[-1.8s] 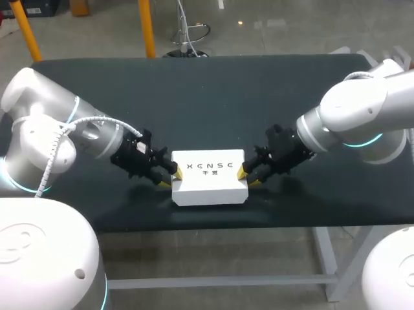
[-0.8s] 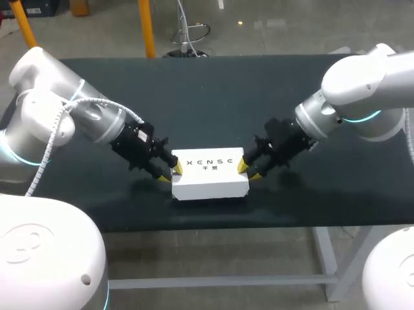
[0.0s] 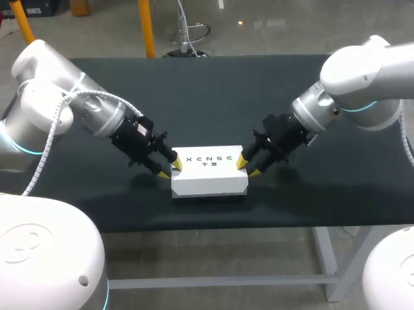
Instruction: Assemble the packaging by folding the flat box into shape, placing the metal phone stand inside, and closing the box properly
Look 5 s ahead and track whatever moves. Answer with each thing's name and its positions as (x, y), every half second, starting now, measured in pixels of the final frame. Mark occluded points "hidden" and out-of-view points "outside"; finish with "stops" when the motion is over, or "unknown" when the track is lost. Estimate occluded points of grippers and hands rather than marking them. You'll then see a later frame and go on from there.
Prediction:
robot's left gripper: (172, 169) (171, 167) (171, 163) (172, 162) (173, 161) (173, 160) (172, 157) (172, 154) (170, 151) (170, 149) (170, 147)
robot's right gripper: (247, 169) (246, 168) (245, 164) (246, 161) (247, 160) (245, 157) (244, 155) (244, 153) (242, 152) (242, 150) (242, 147)

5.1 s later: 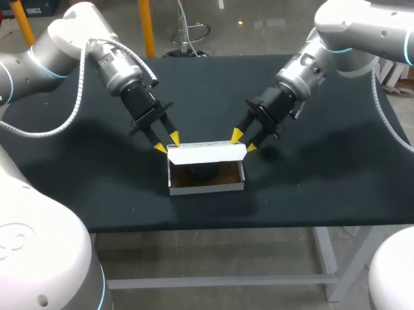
robot's left gripper: (170, 146) (171, 143) (169, 142) (169, 143) (170, 145) (169, 150) (169, 156) (169, 157) (165, 154) (162, 143) (170, 141)
robot's right gripper: (241, 146) (240, 144) (240, 144) (240, 144) (240, 145) (240, 149) (240, 154) stops

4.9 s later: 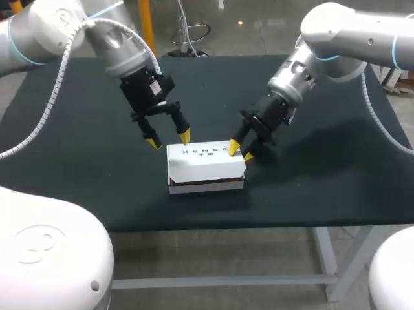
robot's left gripper: (170, 141) (171, 148) (181, 158) (181, 162) (184, 165) (187, 165) (188, 165) (191, 166) (191, 168) stops
robot's right gripper: (239, 157) (239, 157) (239, 157) (239, 157) (239, 157) (239, 157) (239, 157) (239, 157) (239, 157) (245, 158) (249, 158)

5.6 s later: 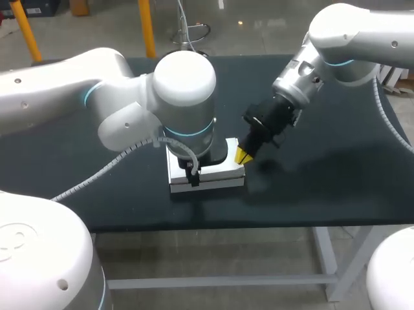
robot's left gripper: (193, 171) (193, 171) (193, 172) (193, 170) (176, 162) (178, 168) (178, 174) (179, 171) (178, 174) (183, 171) (191, 175)
robot's right gripper: (242, 161) (242, 165) (243, 164) (242, 164) (241, 164) (241, 167) (241, 171) (241, 170) (244, 174) (246, 166) (271, 152)

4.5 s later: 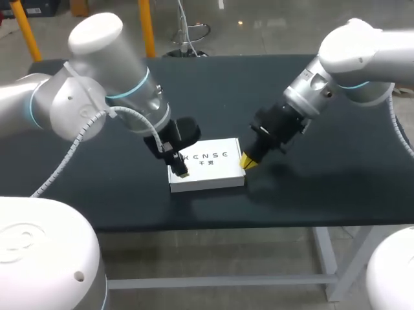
white cardboard box: (206, 165) (206, 165) (206, 165) (206, 165) (206, 165) (206, 165) (206, 165) (206, 165) (205, 162) (202, 150) (201, 132)
robot's left gripper: (183, 171) (191, 175) (195, 178) (214, 194) (216, 204) (218, 208) (218, 209) (212, 198) (205, 184) (203, 168) (202, 147)
robot's right gripper: (246, 166) (271, 152) (276, 153) (303, 146) (312, 149) (318, 149) (323, 147) (322, 136) stops

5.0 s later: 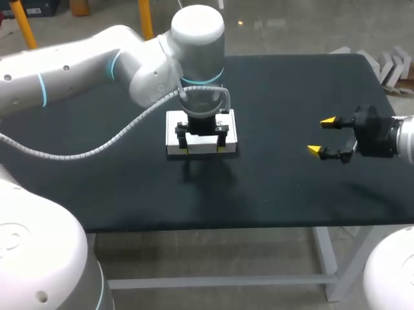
white cardboard box: (201, 132) (201, 118) (199, 107) (198, 96) (197, 88) (197, 80) stops
robot's left gripper: (202, 147) (200, 132) (199, 122) (198, 109) (198, 100) (195, 93) (196, 94) (184, 100) (168, 113) (156, 121) (145, 127)

